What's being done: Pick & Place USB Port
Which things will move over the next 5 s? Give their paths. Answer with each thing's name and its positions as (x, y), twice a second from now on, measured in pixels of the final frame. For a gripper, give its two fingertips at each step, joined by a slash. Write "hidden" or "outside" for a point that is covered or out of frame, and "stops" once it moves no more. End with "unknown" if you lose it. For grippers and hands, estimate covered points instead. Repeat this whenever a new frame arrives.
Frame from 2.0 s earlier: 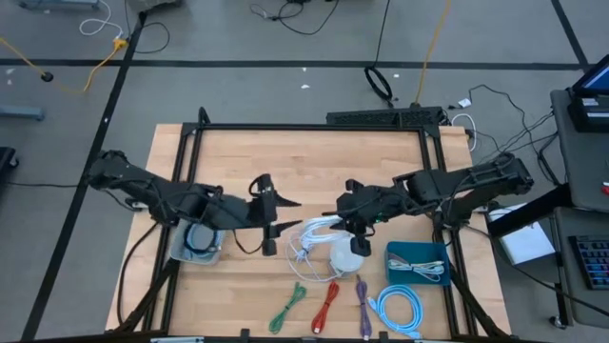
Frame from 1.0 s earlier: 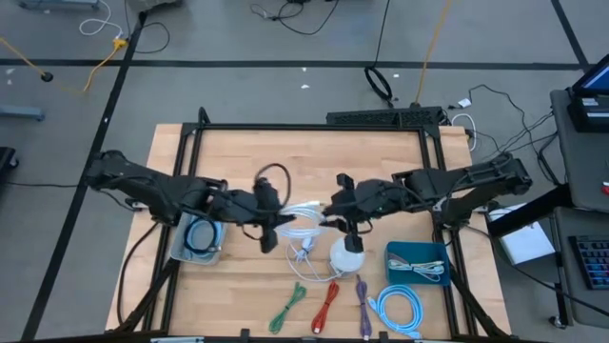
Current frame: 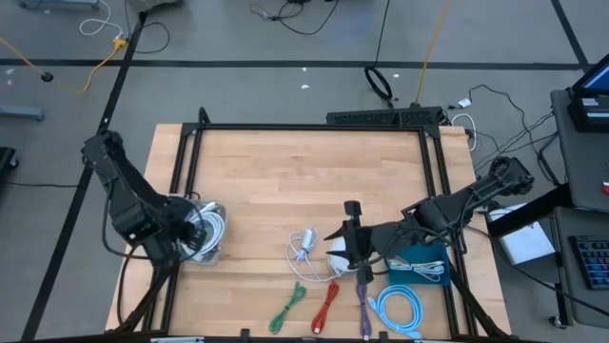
coiled white cable: (204, 232) (205, 232) (203, 232) (202, 232) (202, 232) (203, 231) (206, 231) (211, 231) (237, 232) stops
grey plastic container: (198, 236) (200, 235) (200, 235) (201, 235) (201, 235) (201, 235) (200, 236) (206, 237) (232, 239) stops
robot's left gripper: (195, 229)/(197, 230) (193, 230)/(195, 231) (189, 229)/(198, 234) (178, 219)/(192, 226) (178, 225)/(178, 225) (193, 221)/(193, 221) (196, 225)/(196, 225) (201, 226)/(201, 226) (229, 233)/(229, 233) (233, 230)/(233, 230) (238, 213)/(238, 213)
robot's right gripper: (325, 253)/(324, 242) (322, 252)/(320, 241) (319, 249)/(318, 238) (315, 237)/(315, 226) stops

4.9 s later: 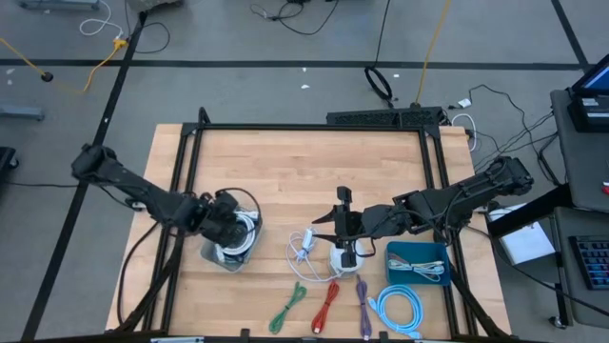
coiled white cable: (236, 233) (235, 235) (234, 235) (233, 234) (230, 234) (225, 237) (224, 237) (222, 236) (216, 234) (207, 234) (206, 236)
grey plastic container: (232, 239) (232, 239) (232, 239) (232, 237) (231, 236) (224, 239) (223, 239) (219, 236) (213, 234) (205, 234) (205, 235)
robot's left gripper: (238, 215)/(238, 215) (240, 216)/(240, 216) (227, 209)/(227, 209) (211, 216)/(211, 216) (216, 238)/(216, 238) (198, 236)/(198, 236) (228, 229)/(228, 229) (256, 287)/(256, 287) (224, 280)/(224, 280) (211, 276)/(211, 276) (212, 273)/(212, 273)

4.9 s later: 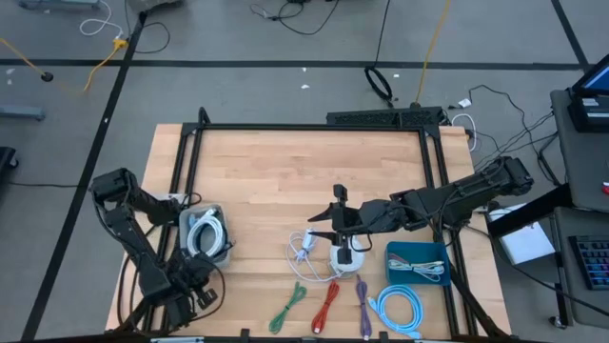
robot's left gripper: (207, 273)/(207, 273) (240, 264)/(240, 264) (239, 255)/(239, 255) (221, 259)/(221, 259) (271, 267)/(271, 267) (271, 292)/(271, 298) (276, 292)/(274, 307) (265, 279)/(266, 294) (271, 286)/(272, 300) (276, 302)/(277, 315) (277, 307)/(278, 320)
robot's right gripper: (308, 233)/(307, 222) (308, 233)/(307, 222) (309, 233)/(308, 222) (308, 233)/(308, 222) (318, 266)/(315, 255) (327, 299)/(325, 289) (302, 304)/(299, 294) (304, 308)/(300, 298) (304, 309)/(299, 298) (334, 276)/(334, 265) (346, 267)/(346, 256)

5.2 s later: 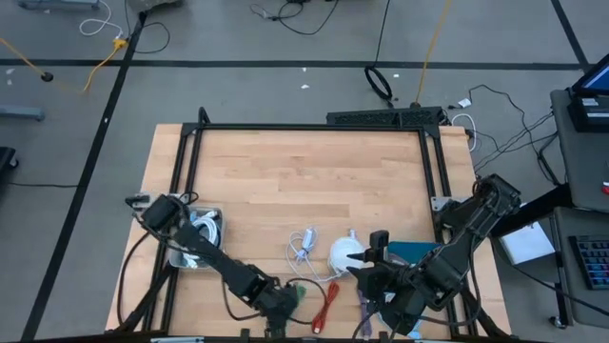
green USB cable: (287, 308) (287, 308) (289, 309) (290, 312) (288, 308) (281, 288) (271, 253) (269, 242) (286, 253) (302, 258) (311, 249)
robot's left gripper: (283, 315)/(284, 327) (283, 309)/(283, 310) (286, 314)/(290, 327) (281, 286)/(288, 302) (283, 295)/(290, 309) (280, 286)/(280, 286) (270, 252)/(270, 253) (262, 229)/(262, 229) (275, 245)/(275, 245) (302, 262)/(302, 262) (291, 263)/(292, 265)
robot's right gripper: (346, 268)/(347, 257) (349, 274)/(349, 263) (349, 275)/(349, 264) (351, 277)/(351, 267) (349, 276)/(349, 265) (348, 277)/(348, 266) (323, 285)/(324, 273) (296, 248)/(299, 236) (287, 254)/(288, 242) (287, 266)/(286, 254) (290, 251)/(290, 250)

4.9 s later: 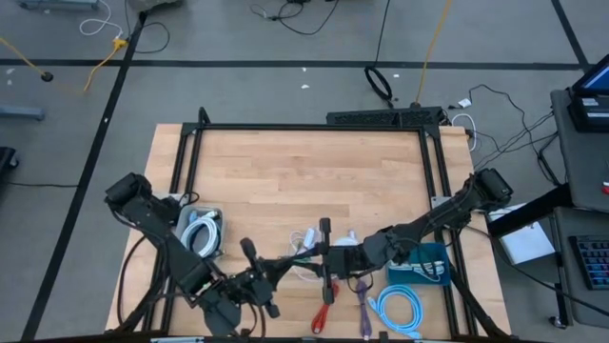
green USB cable: (302, 254) (346, 227) (395, 252) (418, 267) hidden hidden hidden (415, 267) stops
robot's left gripper: (294, 261)/(295, 262) (238, 256)/(240, 262) (233, 254)/(234, 260) (246, 244)/(247, 250) (249, 242)/(251, 247) (249, 242)/(251, 247) (251, 237)/(253, 242) stops
robot's right gripper: (287, 257)/(287, 256) (332, 223)/(332, 222) (385, 233)/(385, 233) (417, 259)/(417, 259) (402, 264)/(402, 264) (400, 264)/(401, 259) (398, 264)/(402, 254) (355, 314)/(356, 302) (346, 337)/(344, 327) (333, 322)/(328, 313) (334, 313)/(329, 304)

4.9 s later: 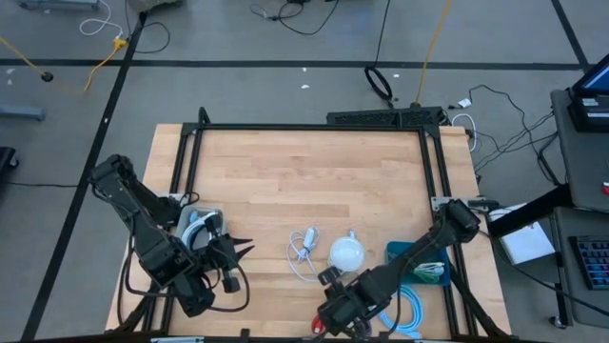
robot's right gripper: (334, 312)/(330, 304) (332, 315)/(328, 307) (326, 317)/(322, 309) (330, 313)/(326, 305) (329, 309)/(328, 309) (324, 316)/(324, 316) (323, 327)/(322, 326) (328, 331)/(320, 315) (331, 328)/(325, 317) (333, 320)/(332, 317) (327, 318)/(327, 318)

